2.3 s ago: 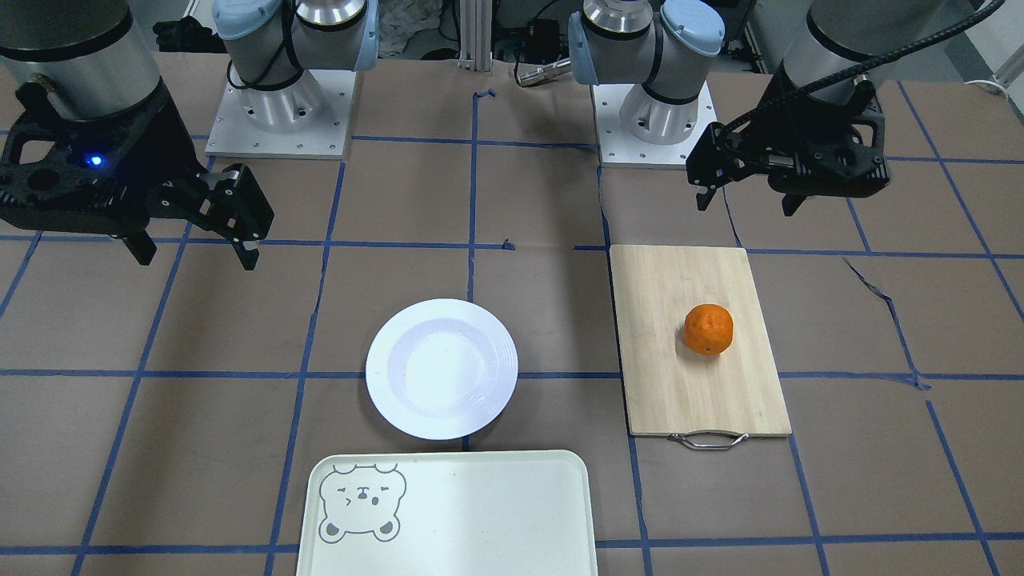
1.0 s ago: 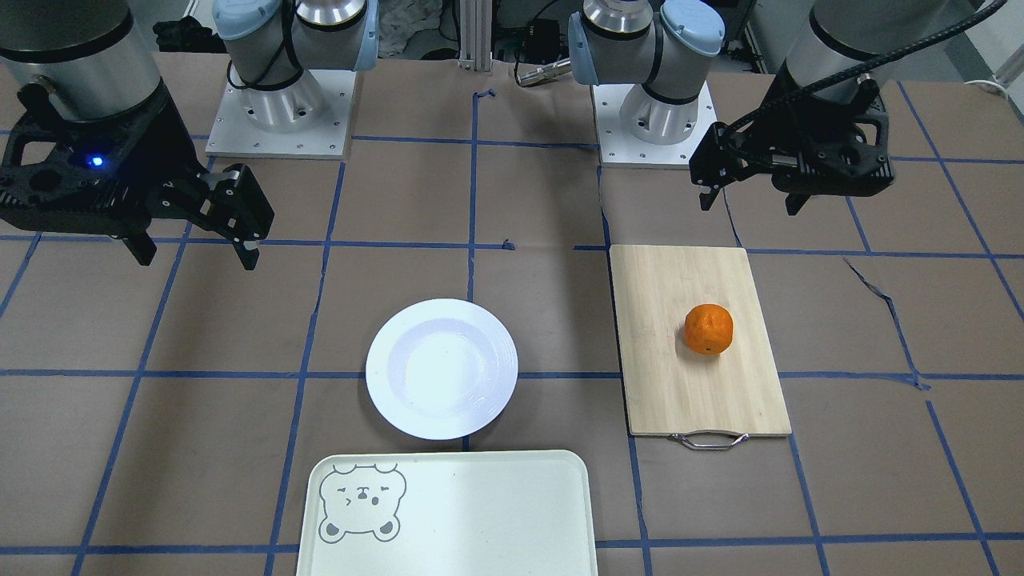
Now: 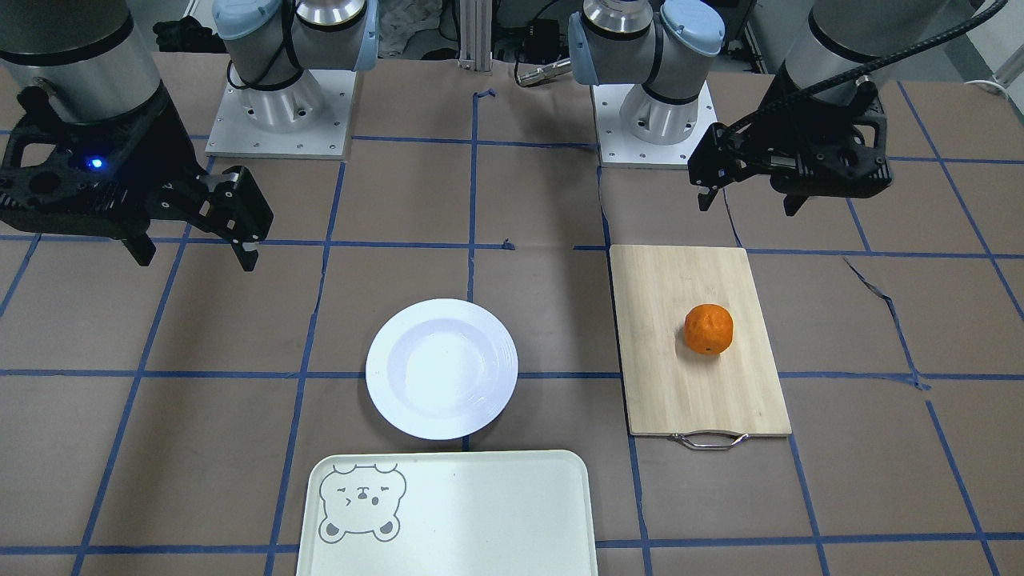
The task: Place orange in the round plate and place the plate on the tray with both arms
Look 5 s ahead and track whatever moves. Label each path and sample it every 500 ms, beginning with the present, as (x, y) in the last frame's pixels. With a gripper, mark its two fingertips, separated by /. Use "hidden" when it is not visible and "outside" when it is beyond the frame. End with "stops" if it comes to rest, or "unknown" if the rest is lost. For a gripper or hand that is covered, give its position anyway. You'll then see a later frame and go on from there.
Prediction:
robot's left gripper: (783, 209)/(705, 205) (783, 209)/(705, 206) (782, 208)/(705, 204) (785, 211)/(708, 208) (793, 214)/(716, 212) (785, 234)/(713, 233) (781, 278)/(718, 281) (760, 300)/(704, 303) (744, 317)/(691, 320) (735, 323)/(684, 326) (724, 329)/(684, 331)

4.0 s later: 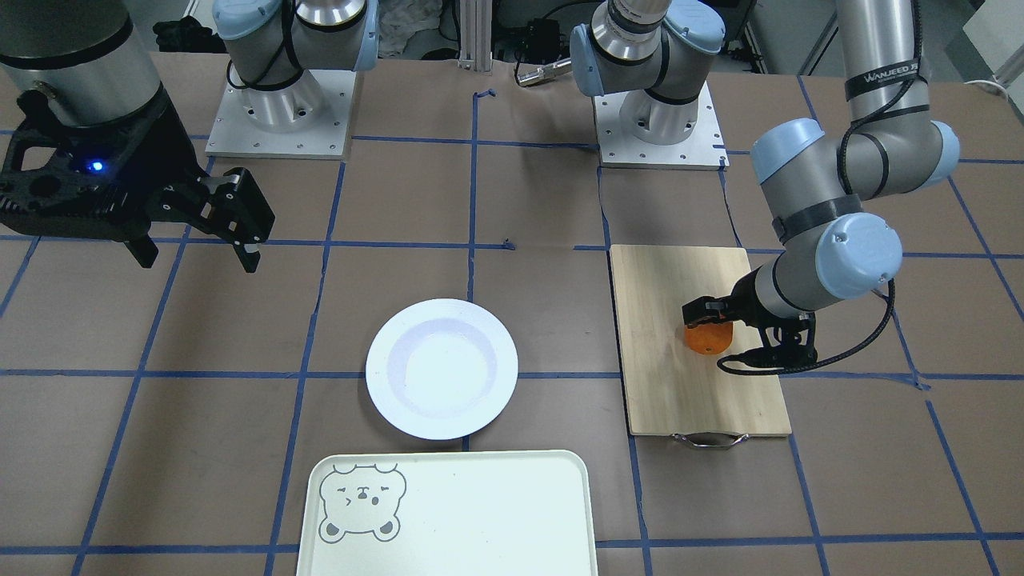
orange: (707, 330) (708, 336) (709, 342) (707, 350) (683, 372) (605, 385) (502, 393) (459, 387) (449, 377) (456, 377) (462, 376)
robot's left gripper: (744, 317)/(691, 320) (735, 324)/(684, 326) (724, 330)/(684, 331) (724, 349)/(683, 350) (708, 375)/(661, 374) (611, 390)/(562, 389) (513, 399)/(465, 399) (482, 387)/(436, 388) (475, 376)/(421, 382) (529, 380)/(467, 382) (656, 371)/(591, 378)
robot's right gripper: (252, 267)/(158, 262) (253, 268)/(159, 263) (254, 266)/(161, 261) (252, 263)/(158, 258) (256, 264)/(165, 259) (259, 263)/(168, 258) (259, 265)/(169, 260) (253, 259)/(161, 254) (251, 251)/(158, 247) (259, 254)/(167, 251) (300, 297)/(217, 299)

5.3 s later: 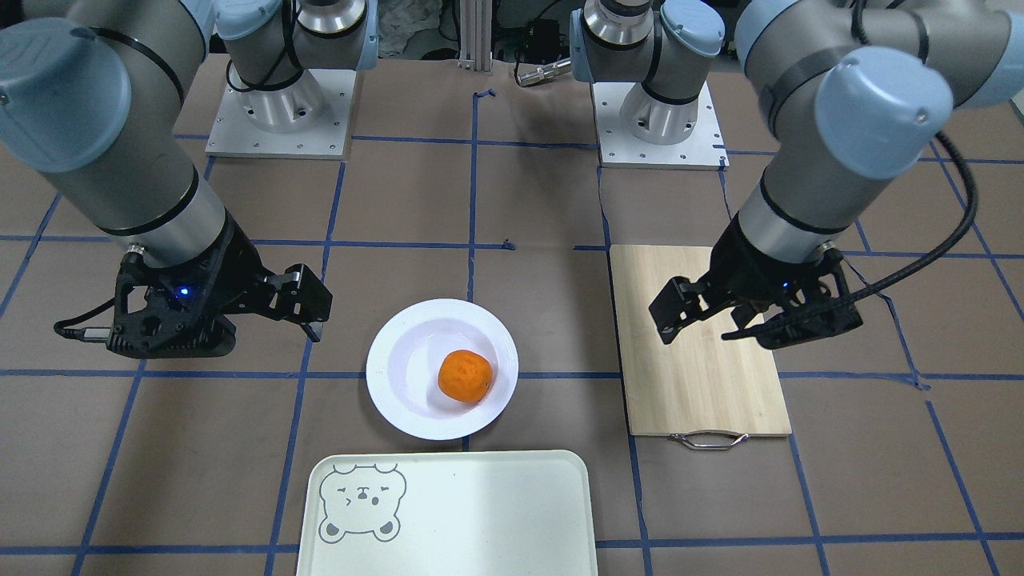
robot's left gripper: (727, 327)/(660, 341) (759, 278)/(692, 295) (757, 266)/(689, 281) (751, 252)/(683, 266) (737, 244)/(670, 254) stops
robot's right gripper: (317, 335)/(238, 338) (361, 357)/(293, 362) (414, 364)/(362, 371) (423, 364)/(374, 371) (416, 378)/(364, 385) (405, 385)/(352, 391) (412, 382)/(362, 385) (420, 377)/(371, 378) (420, 378)/(375, 376) (420, 366)/(380, 363) (414, 362)/(390, 361)

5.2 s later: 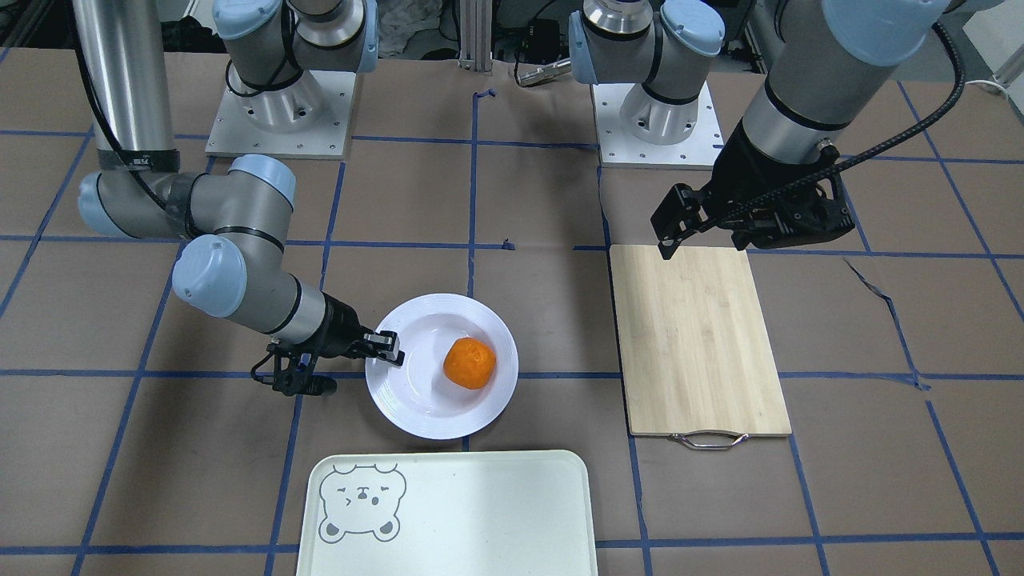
orange: (469, 363) (465, 428) (462, 492) (460, 549) (470, 547) (467, 544) (464, 541) stops
white round plate: (442, 366) (437, 426) (432, 486) (428, 538) (438, 542) stops
robot's left gripper: (732, 244)/(666, 253) (732, 245)/(665, 253) (731, 245)/(665, 254) (731, 246)/(665, 254) (731, 247)/(665, 255) (733, 245)/(665, 250) (740, 231)/(668, 230) (745, 219)/(672, 218) (745, 216)/(672, 214) stops
robot's right gripper: (405, 360)/(393, 359) (396, 363)/(393, 362) (383, 423)/(379, 423) (377, 538)/(373, 537) (389, 536)/(384, 535) (383, 541)/(353, 533) (307, 506)/(233, 494) (294, 322)/(198, 320) (326, 258)/(235, 260) (323, 243)/(231, 244) (322, 244)/(230, 246)

